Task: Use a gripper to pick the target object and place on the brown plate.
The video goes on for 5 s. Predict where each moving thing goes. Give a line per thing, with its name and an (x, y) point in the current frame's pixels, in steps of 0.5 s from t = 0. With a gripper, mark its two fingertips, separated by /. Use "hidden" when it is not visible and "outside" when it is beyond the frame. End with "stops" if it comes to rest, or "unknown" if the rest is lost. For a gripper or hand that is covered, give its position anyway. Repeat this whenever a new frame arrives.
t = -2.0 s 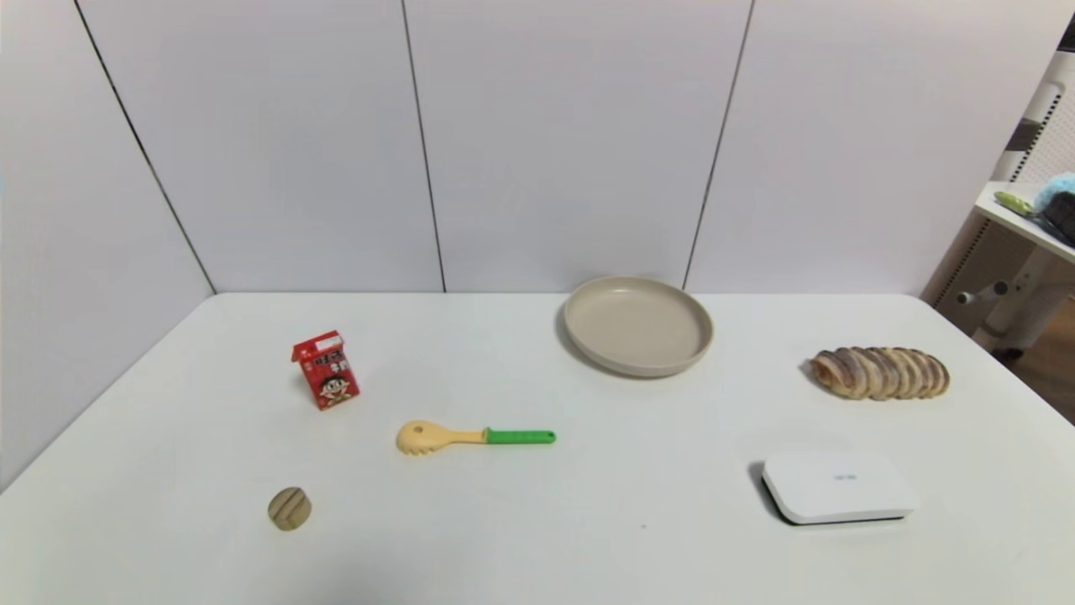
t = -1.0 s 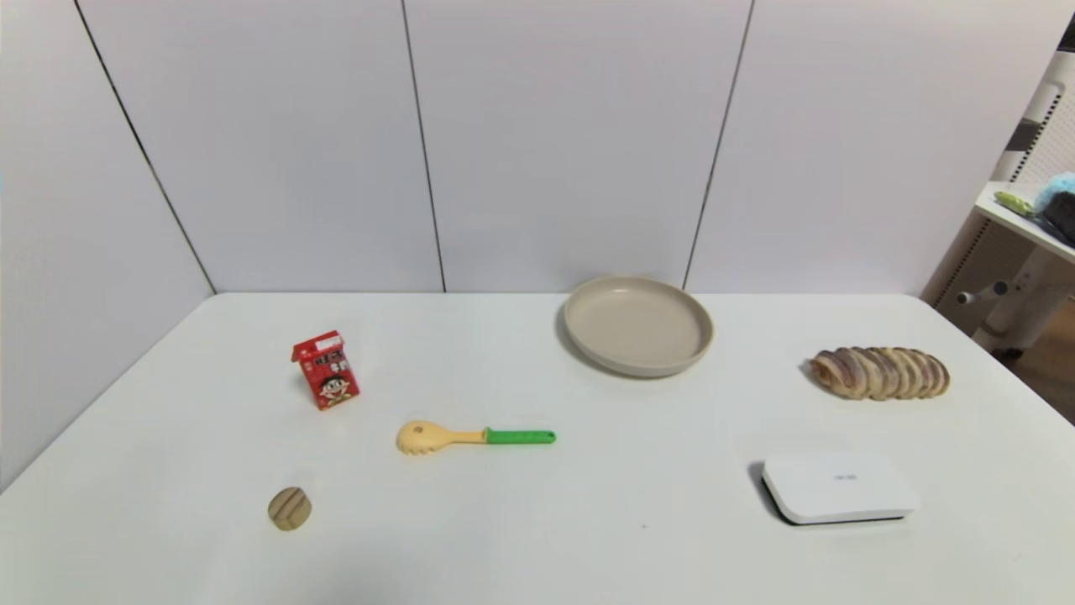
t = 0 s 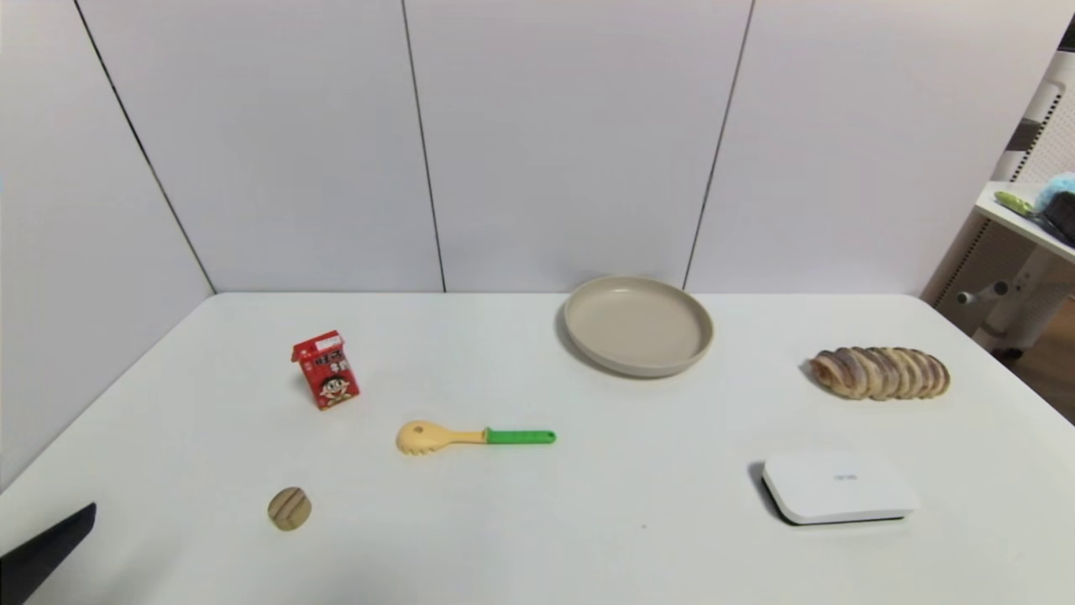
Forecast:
small round striped pastry: (289, 508) (289, 508) (289, 508) (289, 508) hidden (289, 508) (292, 502) (340, 445) (457, 332) (559, 273) (604, 307)
black robot gripper: (96, 503)/(134, 603) (160, 485)/(204, 570) (223, 468)/(273, 534) (256, 477)/(305, 539) (269, 479)/(318, 535) (274, 488)/(312, 527) (284, 490)/(307, 510) (331, 433)/(355, 454) (447, 322)/(472, 342) (551, 264)/(571, 283) (594, 299)/(614, 318)

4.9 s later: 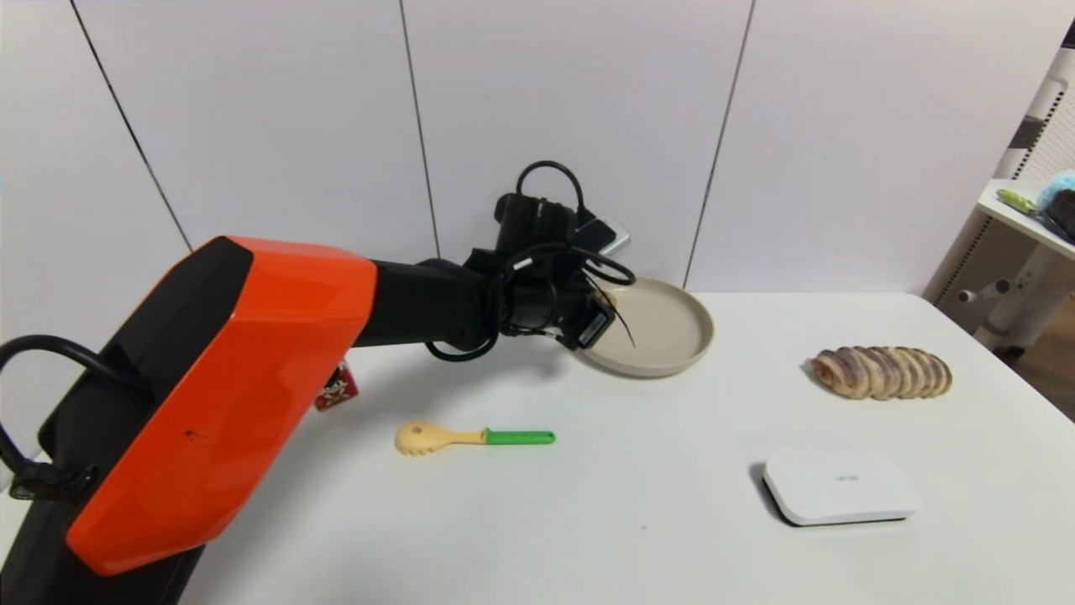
small round striped pastry: (603, 304) (606, 323) (604, 326) (603, 326) hidden (603, 326) stops
black robot gripper: (593, 296)/(613, 314) (596, 315)/(619, 337) (593, 316)/(620, 341) (587, 308)/(627, 343) (582, 296)/(632, 337) (521, 275)/(577, 326) (321, 309)/(386, 388) (145, 504)/(202, 548) outside outside outside

